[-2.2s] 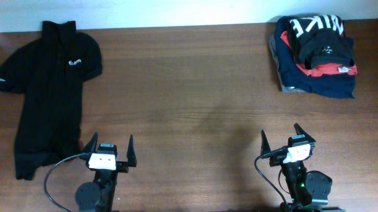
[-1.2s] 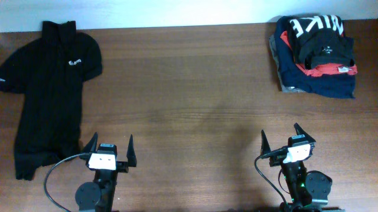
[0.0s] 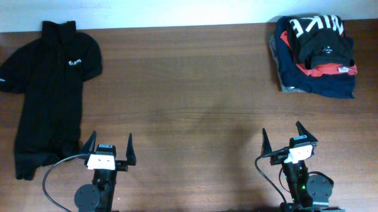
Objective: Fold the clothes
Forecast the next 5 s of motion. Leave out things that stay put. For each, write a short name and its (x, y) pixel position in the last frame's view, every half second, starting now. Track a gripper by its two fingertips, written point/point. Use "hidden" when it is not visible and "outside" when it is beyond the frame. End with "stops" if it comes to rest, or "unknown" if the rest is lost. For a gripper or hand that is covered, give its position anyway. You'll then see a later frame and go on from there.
black polo shirt: (51, 92) (51, 92) (51, 92) (51, 92) (51, 92) (51, 92) (62, 88) (100, 79) (161, 74) (228, 77) (205, 84)
robot's left gripper: (96, 132)/(129, 134) (90, 125)/(125, 127) (88, 83)/(122, 85) (74, 94)/(97, 88) (62, 108)/(82, 102) (63, 108)/(81, 103) (79, 105)/(79, 105) (151, 71)/(151, 71) (173, 23)/(173, 23) (211, 33)/(211, 33) (144, 44)/(155, 47)
robot's right gripper: (264, 129)/(296, 122) (268, 116)/(302, 108) (261, 73)/(288, 69) (250, 72)/(271, 73) (244, 74)/(265, 74) (244, 76)/(265, 76) (244, 77)/(265, 77) (245, 74)/(265, 74) (267, 67)/(286, 70) (283, 64)/(300, 71) (267, 70)/(284, 75)

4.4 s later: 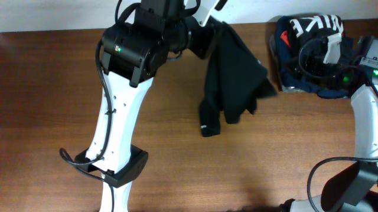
black polo shirt: (232, 75) (210, 83) (188, 90) (165, 97) (173, 94) (206, 84) (219, 84) (222, 84) (224, 84) stops
robot's left gripper: (221, 27)/(221, 27) (145, 39)/(155, 42) (115, 42)/(130, 43) (88, 43)/(104, 42) (89, 44)/(104, 42) (111, 40)/(125, 42) (153, 62)/(164, 69) (171, 84)/(181, 93) (195, 84)/(204, 96) (187, 90)/(196, 97) (191, 95)/(200, 101)
robot's right gripper: (283, 64)/(300, 70) (274, 67)/(290, 73) (231, 90)/(251, 89) (196, 121)/(210, 115) (204, 113)/(204, 113) (231, 37)/(231, 37) (240, 34)/(240, 34) (248, 36)/(248, 36) (255, 40)/(255, 40) stops

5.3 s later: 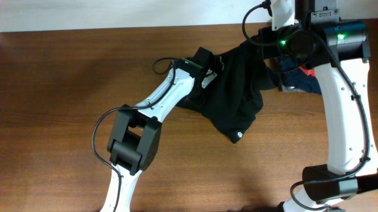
black polo shirt: (226, 84) (226, 84) (226, 84) (217, 84) (205, 98) (193, 111) (187, 111) (192, 98) (194, 93) (193, 94) (187, 92)
robot's left gripper: (192, 94)/(201, 100) (190, 94)/(198, 99) (189, 97)/(189, 97) (143, 63)/(143, 63) (91, 32)/(91, 32) (38, 52)/(39, 52) (75, 54)/(75, 54) (114, 58)/(114, 58) (117, 60)/(117, 60) stops
robot's right gripper: (255, 42)/(255, 42) (255, 43)/(255, 43) (255, 43)/(255, 43) (270, 44)/(270, 44) (294, 45)/(294, 45) (317, 74)/(317, 74) (292, 59)/(292, 59) (255, 50)/(255, 50) (243, 46)/(264, 48) (225, 81)/(239, 82) (223, 102)/(234, 102)

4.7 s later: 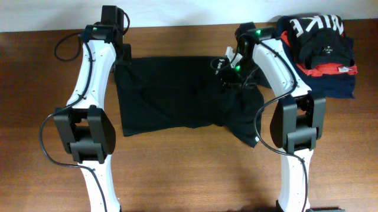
black polo shirt: (193, 94) (184, 90) (176, 86) (172, 85) (189, 95) (173, 132) (175, 123) (183, 101) (190, 82) (189, 75) (193, 79)
robot's left gripper: (116, 61)/(116, 61) (117, 61)/(117, 61) (101, 50)/(102, 50) (64, 27)/(65, 27) (13, 39)/(14, 38) (3, 74)/(4, 73) (59, 62)/(60, 62) (86, 52)/(87, 52) (94, 23)/(95, 23) (101, 6)/(101, 6) (96, 10)/(124, 6)
robot's right gripper: (221, 92)/(234, 91) (224, 102)/(228, 102) (238, 80)/(238, 80) (284, 52)/(284, 52) (329, 84)/(329, 84) (347, 103)/(347, 103) (309, 69)/(309, 69) (269, 51)/(270, 51) (261, 35)/(261, 35) stops

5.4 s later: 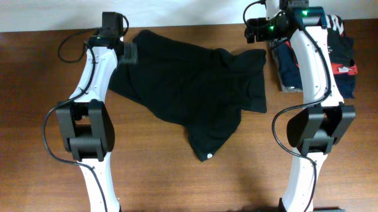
robot's left gripper: (102, 56)/(129, 55) (88, 79)/(116, 77) (100, 73)/(119, 74) (111, 83)/(117, 83) (109, 104)/(109, 104) (102, 103)/(102, 103) (101, 98)/(101, 98) (102, 95)/(102, 95) (102, 95)/(102, 95) (102, 96)/(102, 96) (102, 100)/(102, 100)
robot's right gripper: (246, 34)/(271, 32) (243, 56)/(268, 58) (234, 65)/(252, 64) (226, 72)/(241, 71) (225, 80)/(239, 79) (233, 77)/(246, 76) (231, 106)/(250, 104) (210, 146)/(225, 143) (207, 151)/(221, 149) (215, 154)/(215, 154) (237, 143)/(237, 143)

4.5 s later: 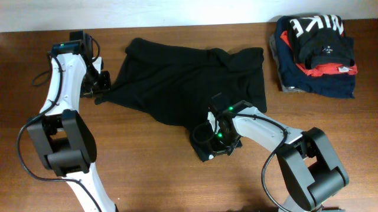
black polo shirt: (190, 88) (190, 89) (189, 89) (190, 89) (192, 88) (185, 90) (178, 87) (173, 81) (177, 66) (176, 64) (172, 80)
robot's left gripper: (102, 96)/(102, 96) (102, 100)/(102, 100) (101, 106)/(101, 106) (99, 99)/(99, 99) (100, 99)/(100, 99) (105, 113)/(105, 113) (80, 67)/(80, 67) (49, 42)/(49, 42) (34, 20)/(34, 20) (26, 22)/(26, 22) (22, 30)/(22, 30)
robot's right gripper: (215, 154)/(215, 154) (237, 143)/(237, 143) (253, 134)/(253, 134) (259, 134)/(259, 134) (274, 107)/(274, 107) (271, 99)/(271, 99) (292, 65)/(292, 65) (315, 51)/(315, 51) (317, 21)/(317, 21) (325, 28)/(325, 28) (331, 41)/(331, 41)

